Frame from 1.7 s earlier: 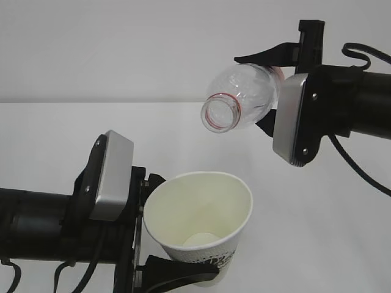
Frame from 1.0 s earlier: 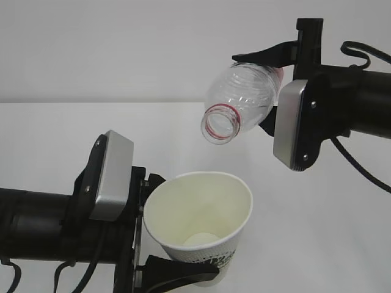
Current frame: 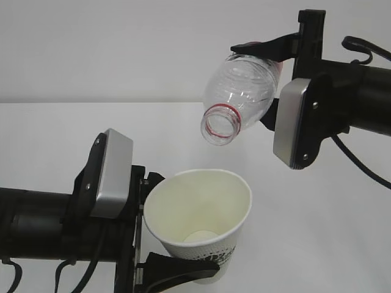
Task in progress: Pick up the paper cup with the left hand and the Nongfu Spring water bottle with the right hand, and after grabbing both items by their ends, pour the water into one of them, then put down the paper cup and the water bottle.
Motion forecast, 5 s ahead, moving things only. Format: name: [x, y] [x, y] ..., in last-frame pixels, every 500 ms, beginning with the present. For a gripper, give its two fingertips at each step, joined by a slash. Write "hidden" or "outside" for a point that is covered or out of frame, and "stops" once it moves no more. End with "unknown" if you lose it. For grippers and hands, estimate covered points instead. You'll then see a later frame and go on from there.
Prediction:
clear plastic water bottle: [243, 90] [243, 85] [242, 81] stops
robot's right gripper: [234, 96]/[235, 57] [232, 87]/[234, 47] stops

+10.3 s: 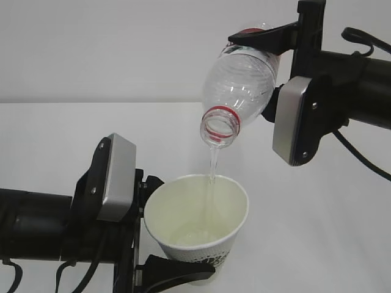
white paper cup: [197, 225] [197, 226] [197, 226] [197, 226] [197, 226] [197, 226] [197, 226] [197, 226] [198, 225] [204, 233] [204, 234]
robot's left gripper: [199, 213]/[206, 264] [199, 213]/[206, 264] [199, 213]/[206, 264] [199, 213]/[206, 264] [199, 213]/[206, 264] [199, 213]/[206, 264] [199, 213]/[206, 264] [199, 213]/[206, 264] [199, 213]/[207, 262] [204, 222]/[213, 273] [204, 222]/[213, 273]

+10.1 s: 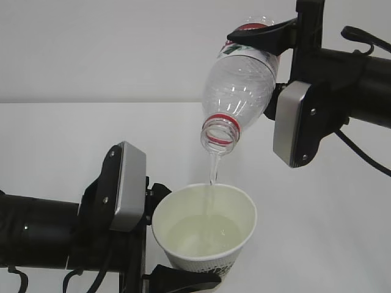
clear plastic water bottle: [241, 82] [241, 82] [241, 82] [241, 82] [241, 82] [241, 81] [241, 80] [242, 78] [243, 76] [244, 71] [244, 61]

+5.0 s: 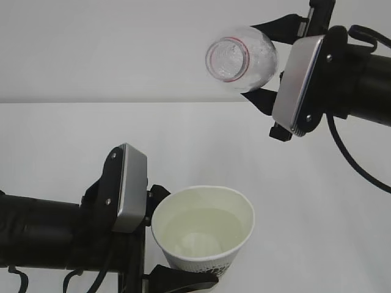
clear plastic water bottle: [244, 60] [247, 47] [250, 44] [251, 43] [251, 43] [255, 40] [269, 30] [286, 21] [307, 25] [319, 55] [335, 68]
robot's right gripper: [228, 83]/[238, 41] [226, 82]/[239, 42] [225, 81]/[241, 44] [225, 81]/[241, 44] [225, 81]/[241, 44] [226, 74]/[245, 40] [239, 63]/[261, 34] [255, 52]/[281, 27] [275, 57]/[301, 38] [286, 84]/[313, 70] [306, 97]/[336, 86]

